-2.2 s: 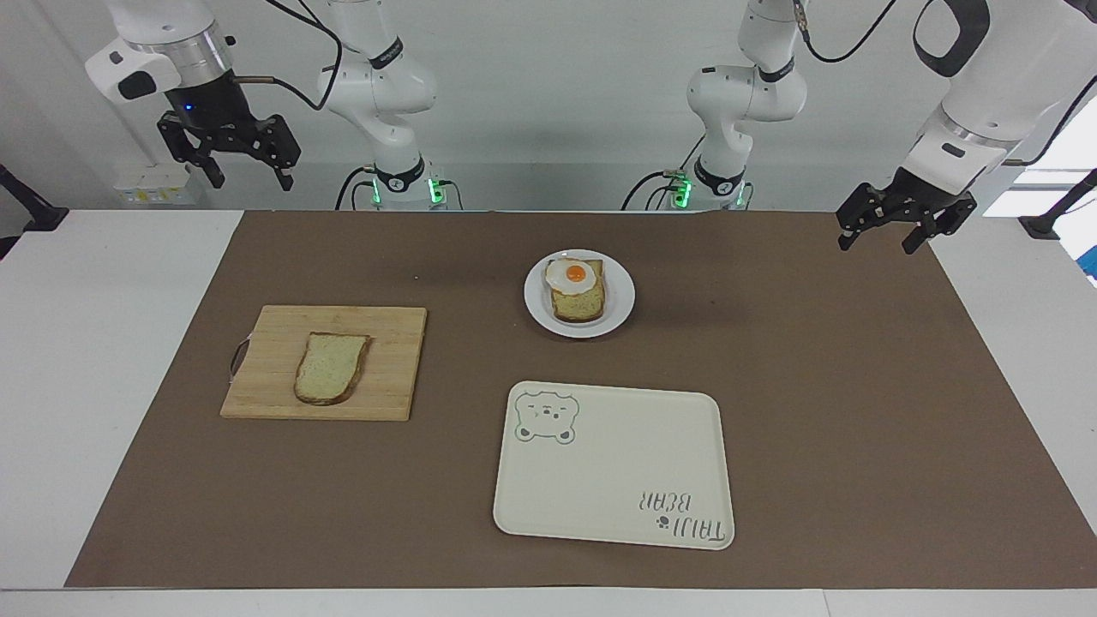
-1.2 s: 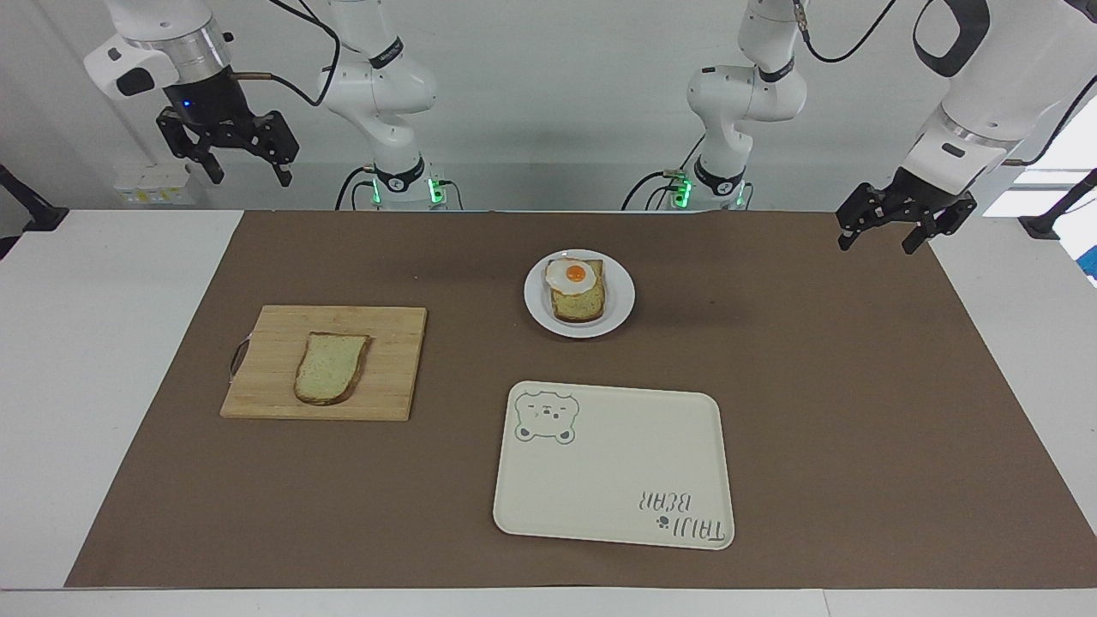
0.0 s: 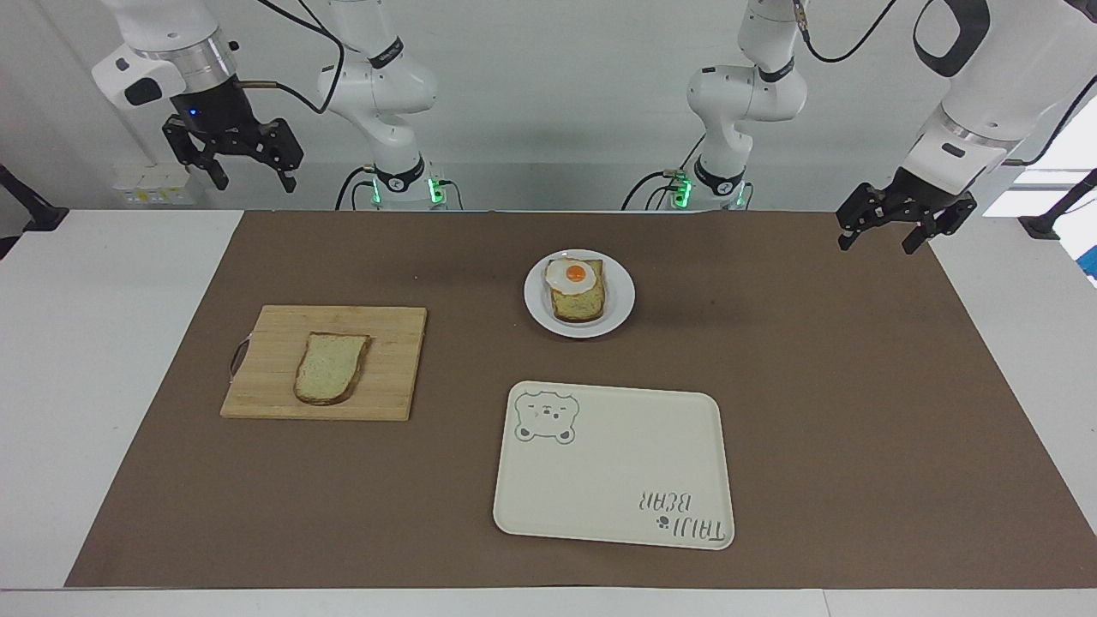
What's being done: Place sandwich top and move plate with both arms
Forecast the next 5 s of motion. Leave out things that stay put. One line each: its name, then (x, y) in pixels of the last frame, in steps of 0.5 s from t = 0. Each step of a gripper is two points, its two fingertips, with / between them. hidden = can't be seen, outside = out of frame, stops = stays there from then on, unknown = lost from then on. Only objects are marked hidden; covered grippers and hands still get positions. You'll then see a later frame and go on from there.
robot's right gripper: (226, 185)/(289, 188) (224, 188)/(287, 191) (225, 190)/(288, 192) (232, 231)/(290, 235) (250, 317)/(306, 313) (264, 361)/(312, 359) (271, 366)/(315, 363) (280, 369)/(321, 366) (301, 371)/(312, 370) (305, 371)/(308, 371) (312, 357)/(316, 357)

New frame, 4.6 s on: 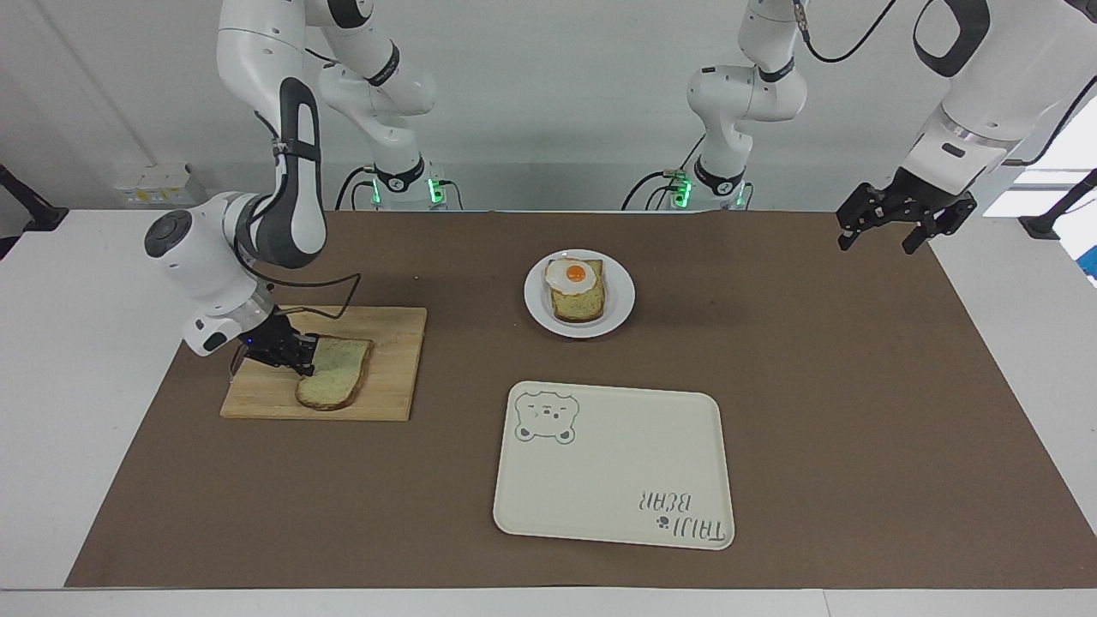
plain bread slice: (334, 372) (345, 344) (363, 322) (404, 316) (451, 307) (534, 279) (566, 278) (575, 283) stops
robot's left gripper: (846, 245)/(906, 248) (846, 245)/(906, 248) (846, 245)/(906, 248) (846, 245)/(906, 248) (846, 245)/(906, 248) (846, 245)/(906, 248) (846, 245)/(906, 248) (846, 245)/(906, 248) (846, 245)/(906, 248) (827, 238)/(886, 243) (751, 263)/(805, 273)
robot's right gripper: (306, 373)/(309, 372) (315, 345)/(319, 344) (333, 323)/(337, 322) (363, 321)/(366, 320) (421, 309)/(425, 308) (505, 282)/(508, 281) (543, 279)/(546, 278) (562, 292)/(565, 291) (549, 297)/(573, 292) (498, 316)/(543, 309) (430, 297)/(479, 295)

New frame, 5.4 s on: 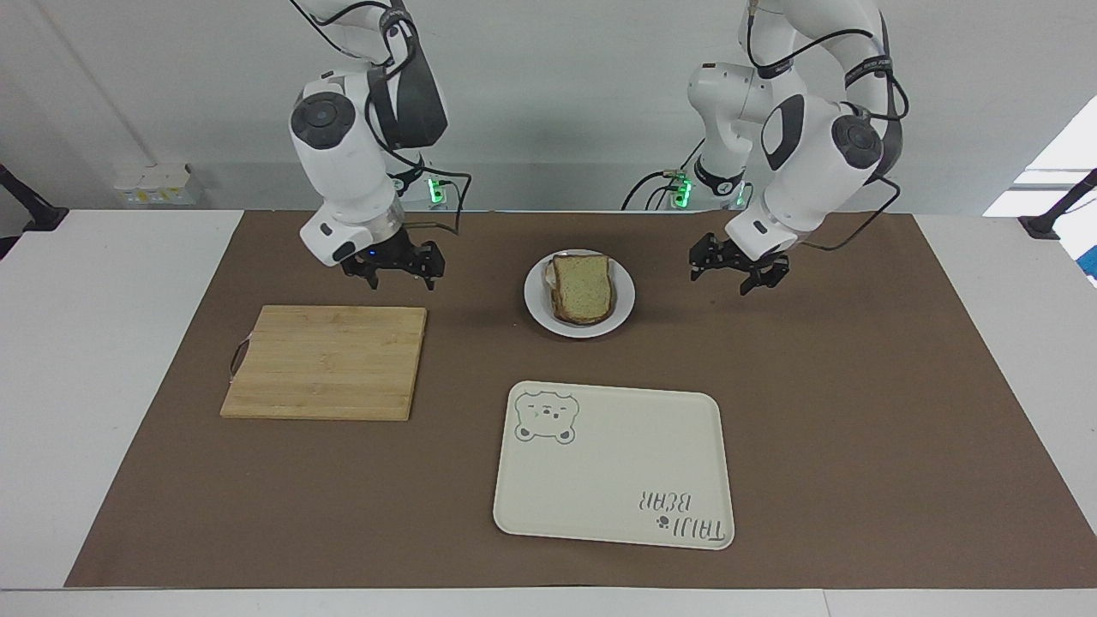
plain bread slice: (583, 288) (583, 288) (583, 288) (582, 288) (577, 286) (578, 284) (591, 293) (610, 313) (611, 350) (605, 388) (593, 414)
white plate with egg toast: (579, 293) (579, 293) (579, 293) (579, 293) (577, 293) (578, 291) (592, 299) (611, 318) (613, 356) (607, 394) (596, 420)
robot's left gripper: (695, 278)/(741, 291) (642, 286)/(681, 302) (624, 291)/(659, 305) (613, 287)/(639, 297) (607, 288)/(616, 292) (607, 289)/(610, 290) (629, 291)/(631, 292) (649, 310)/(651, 312) (662, 344)/(665, 345) (649, 386)/(652, 387) (632, 408)/(635, 410)
robot's right gripper: (378, 286)/(430, 287) (285, 255)/(340, 258) (244, 216)/(307, 220) (241, 203)/(305, 206) (238, 179)/(302, 180) stops

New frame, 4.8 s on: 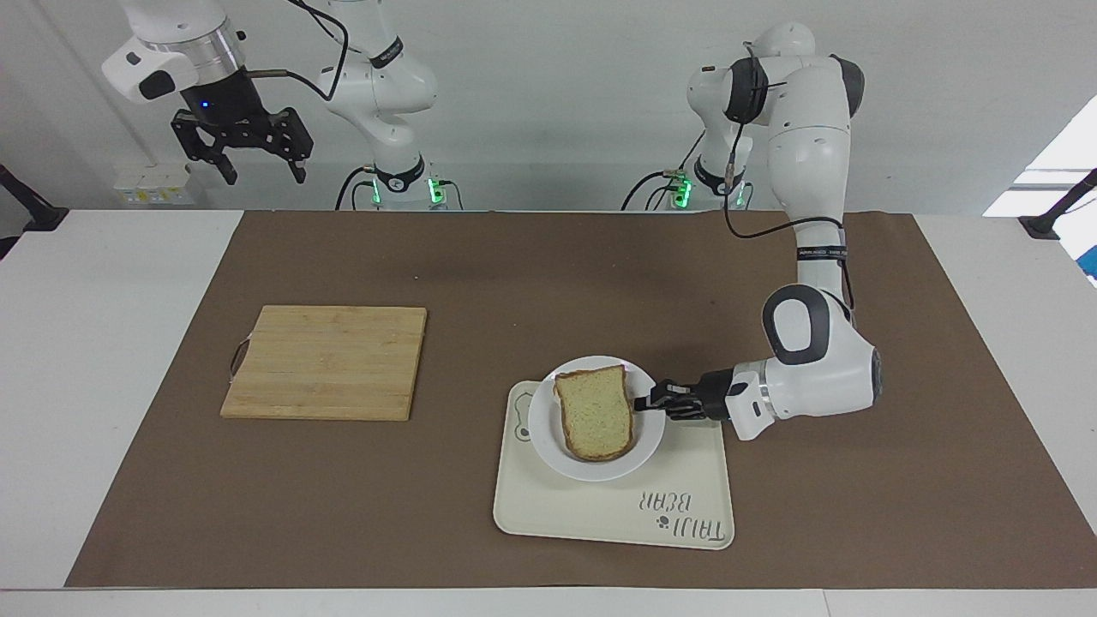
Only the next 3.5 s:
robot's left gripper: (637, 406)/(639, 408) (635, 415)/(637, 416) (651, 423)/(672, 431) (711, 419)/(754, 436) (799, 379)/(861, 394) (825, 320)/(889, 327) (838, 261)/(900, 268) (822, 198)/(881, 202)

